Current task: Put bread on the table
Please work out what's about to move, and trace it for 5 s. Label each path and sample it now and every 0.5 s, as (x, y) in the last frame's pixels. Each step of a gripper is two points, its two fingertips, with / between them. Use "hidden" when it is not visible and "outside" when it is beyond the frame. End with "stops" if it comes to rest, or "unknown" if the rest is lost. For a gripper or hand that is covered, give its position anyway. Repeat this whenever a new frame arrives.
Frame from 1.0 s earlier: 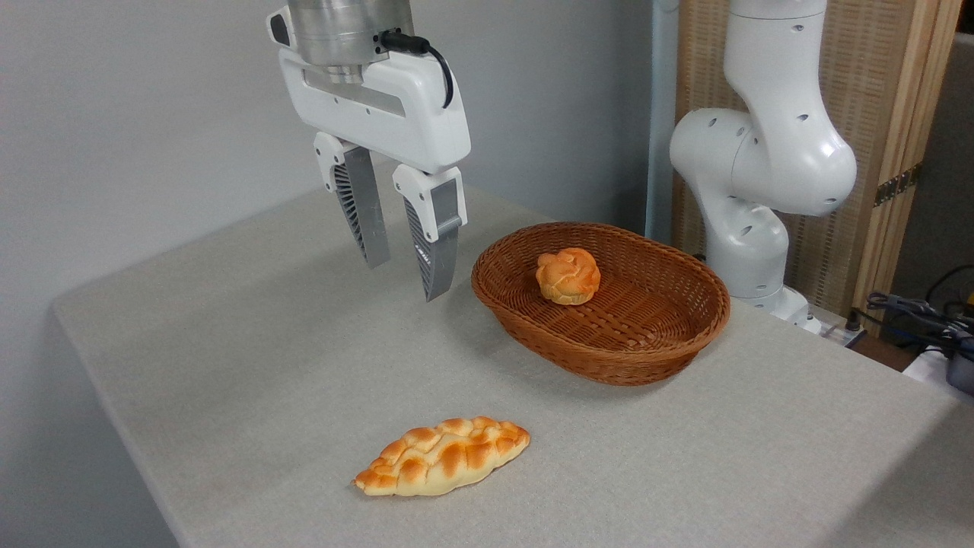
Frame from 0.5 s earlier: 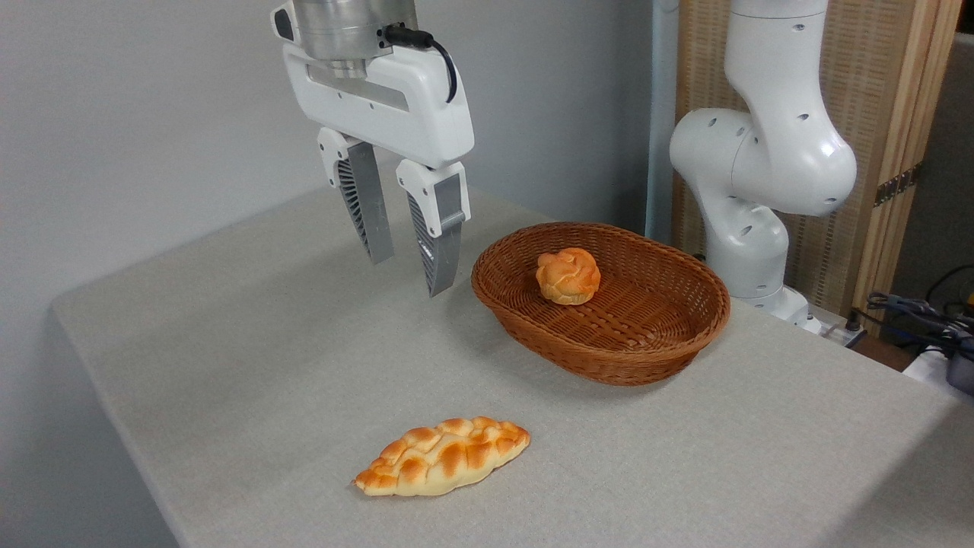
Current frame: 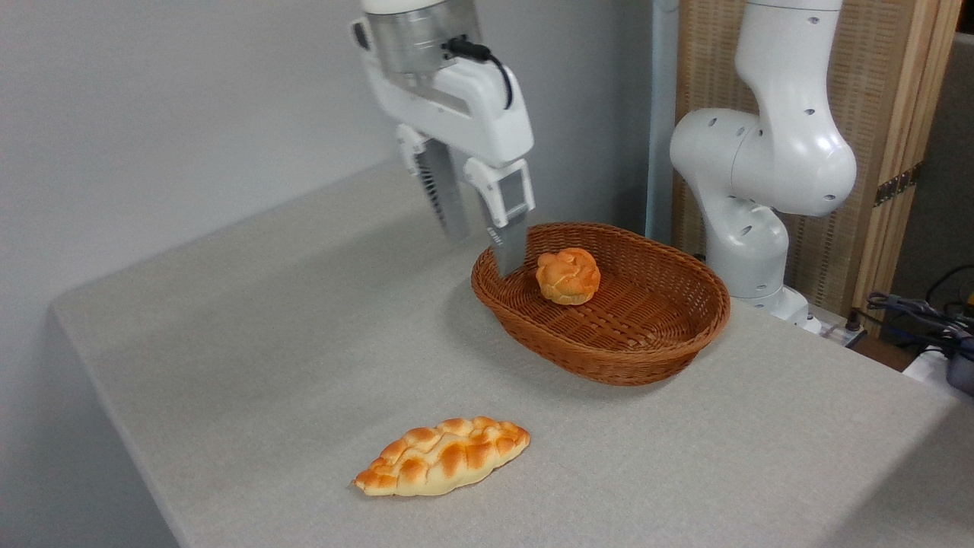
round orange bread roll: (568, 276) (568, 276) (568, 277) (569, 278) (552, 272) (530, 263) (508, 254) (466, 292) (419, 340) (382, 379) (385, 381)
robot gripper: (511, 272)/(460, 239) (551, 248)/(534, 228) (559, 267)/(545, 248) (566, 285)/(555, 267) (550, 279)/(541, 262) (527, 265)/(521, 250) (505, 252)/(500, 238) (470, 291)/(459, 271) (432, 342)/(413, 314) (403, 375)/(376, 340) (412, 332)/(374, 297)

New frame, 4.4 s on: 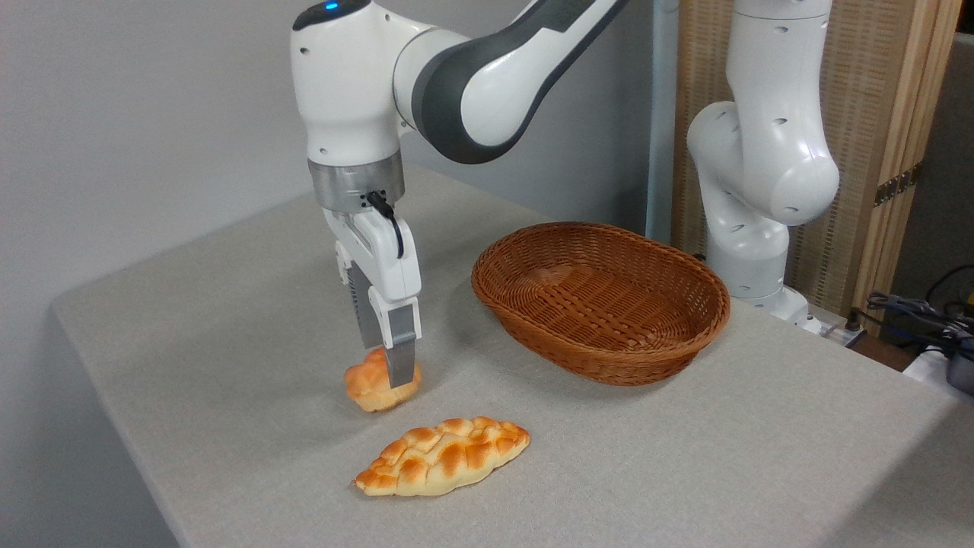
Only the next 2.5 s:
robot gripper: (402, 384)/(376, 349) (410, 341)/(374, 306) (418, 298)/(372, 263) (426, 279)/(373, 244) (440, 290)/(385, 255) (434, 285)/(379, 251)

